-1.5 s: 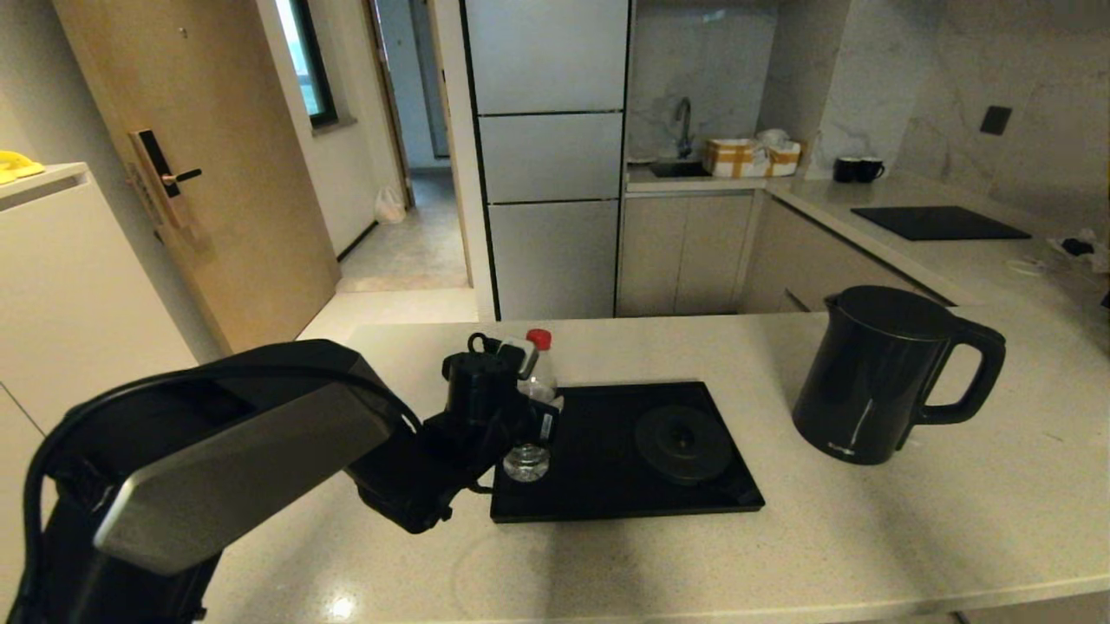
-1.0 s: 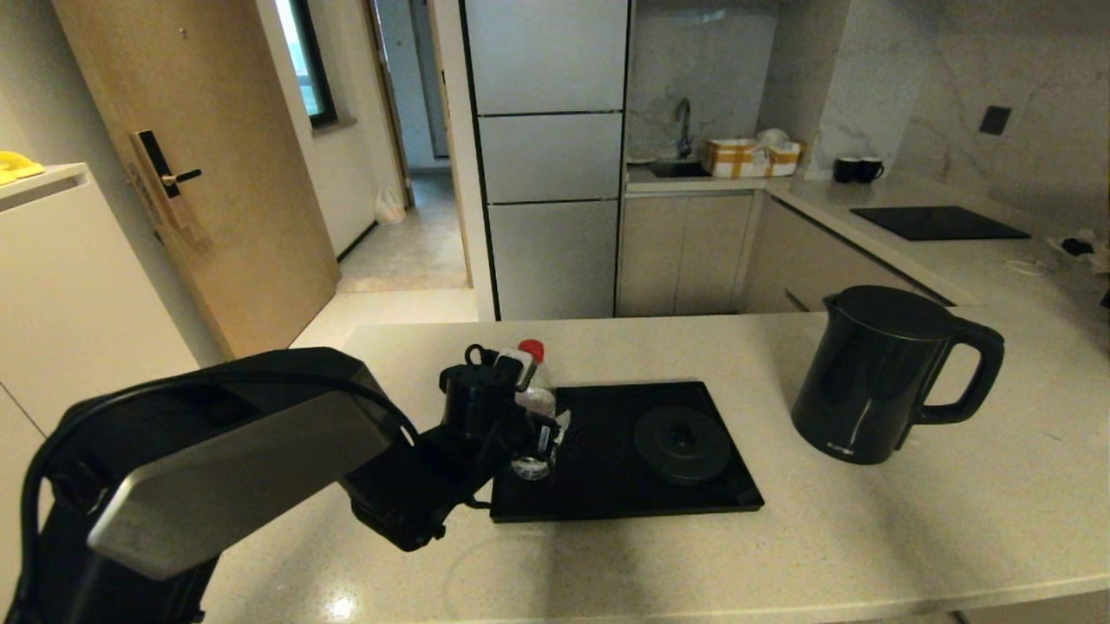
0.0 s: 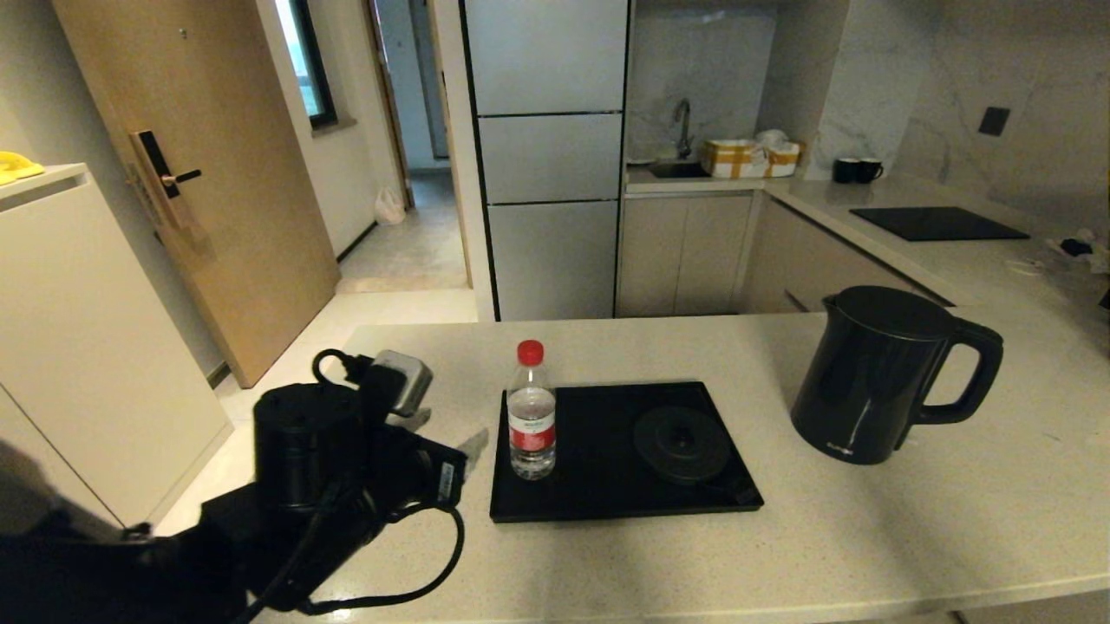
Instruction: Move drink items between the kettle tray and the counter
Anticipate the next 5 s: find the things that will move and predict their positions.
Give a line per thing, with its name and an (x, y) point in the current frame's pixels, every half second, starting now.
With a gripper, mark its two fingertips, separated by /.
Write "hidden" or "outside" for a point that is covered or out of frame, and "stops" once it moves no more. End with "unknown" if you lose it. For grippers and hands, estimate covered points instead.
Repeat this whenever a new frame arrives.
robot's left gripper: (431, 399)/(489, 420) (248, 387)/(252, 388) outside outside outside outside stops
robot's right gripper: outside outside outside outside outside outside outside outside outside (1037, 437)/(1040, 438) (1007, 415)/(1010, 416)

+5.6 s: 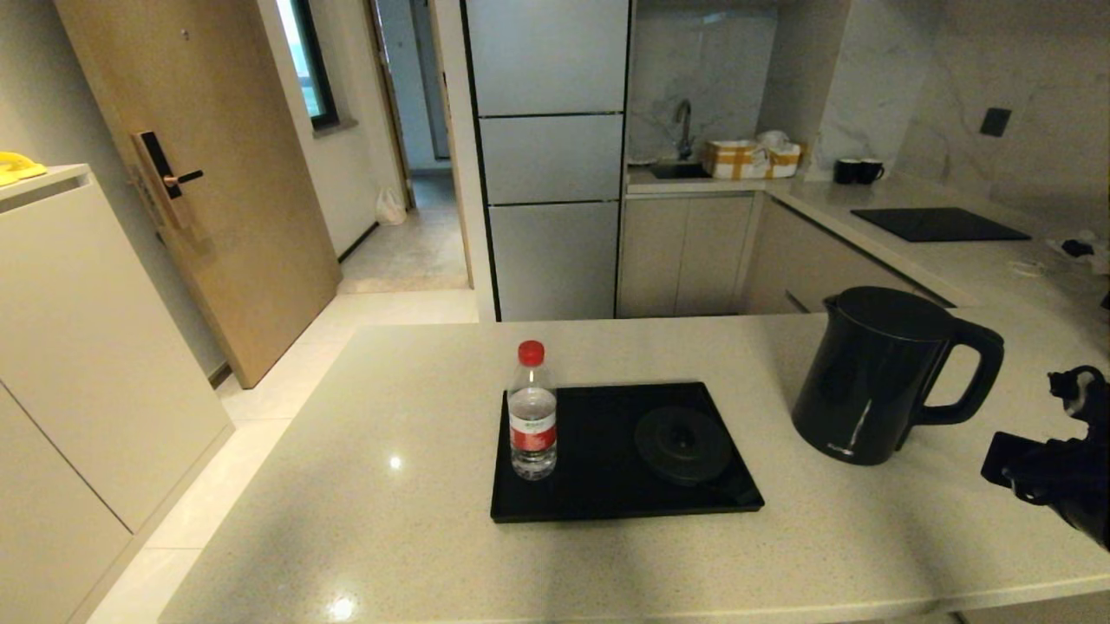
black electric kettle: (885, 373) (885, 373) (885, 373) (885, 373) (885, 373) (885, 373) (885, 373) (877, 369) (863, 366) stops
robot's right gripper: (1003, 442)/(1006, 443) (986, 460)/(988, 461) (965, 434)/(1023, 453) (965, 403)/(1048, 432) (965, 398)/(1055, 431) (947, 387)/(1033, 419) (928, 389)/(1011, 419) (917, 371)/(997, 396) (902, 370)/(979, 392) stops

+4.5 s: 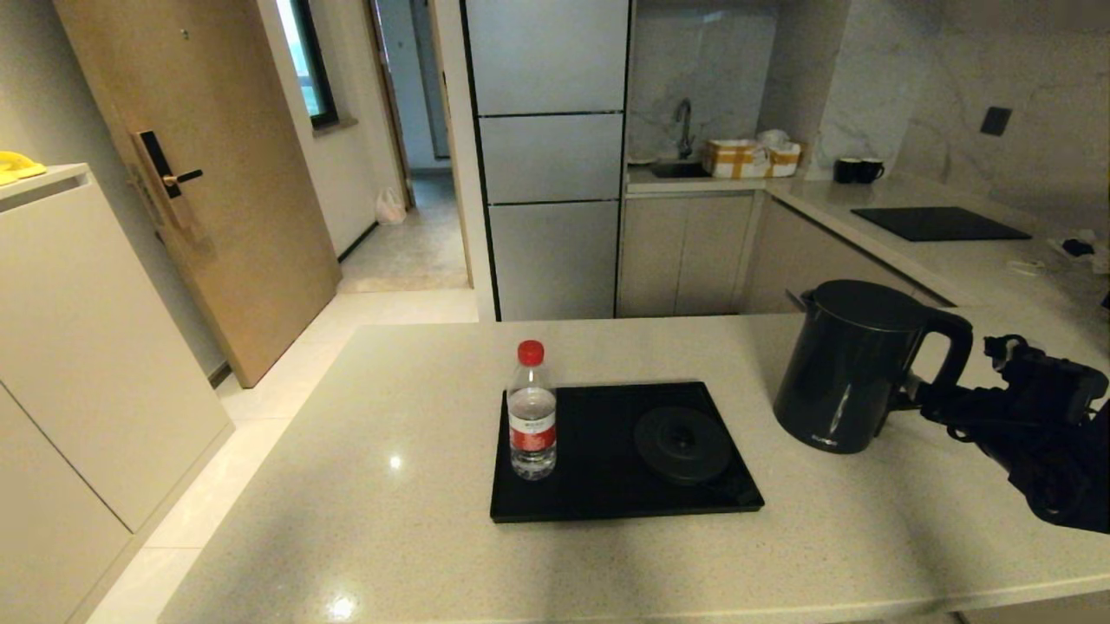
black electric kettle: (860, 364) (860, 364) (860, 364) (860, 364) (860, 364) (870, 366) (871, 365) (860, 360) (848, 355) (775, 337) (727, 349)
robot's right gripper: (897, 373)/(973, 393) (897, 378)/(974, 397) (899, 369)/(976, 389) (905, 362)/(981, 383) (920, 371)/(960, 381) (933, 378)/(946, 381) (940, 379)/(955, 383) (952, 358)/(967, 362) (914, 350)/(928, 355) (845, 328)/(859, 332) (791, 333)/(805, 335)

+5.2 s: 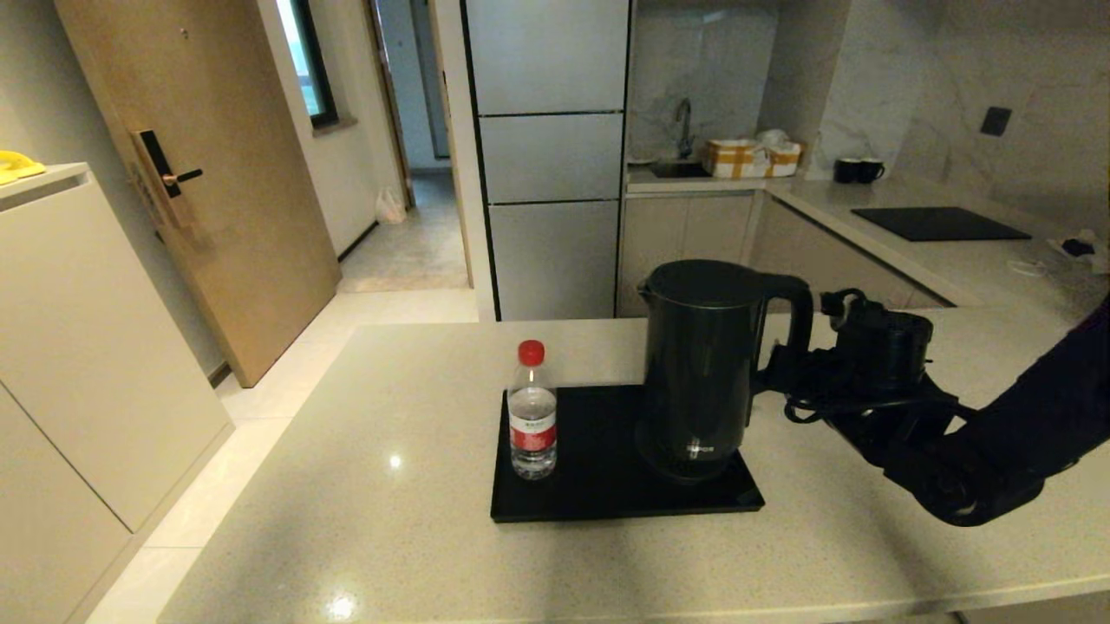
black electric kettle: (713, 361) (703, 377) (699, 383) stops
robot's right gripper: (781, 342)/(794, 345) (765, 363)/(777, 365) (760, 370)/(773, 372) (759, 374)/(773, 375) (759, 381)/(771, 383) (752, 385)/(781, 388) (745, 379)/(801, 384) (748, 370)/(814, 373) (796, 331)/(841, 332) (998, 239)/(1001, 240) outside

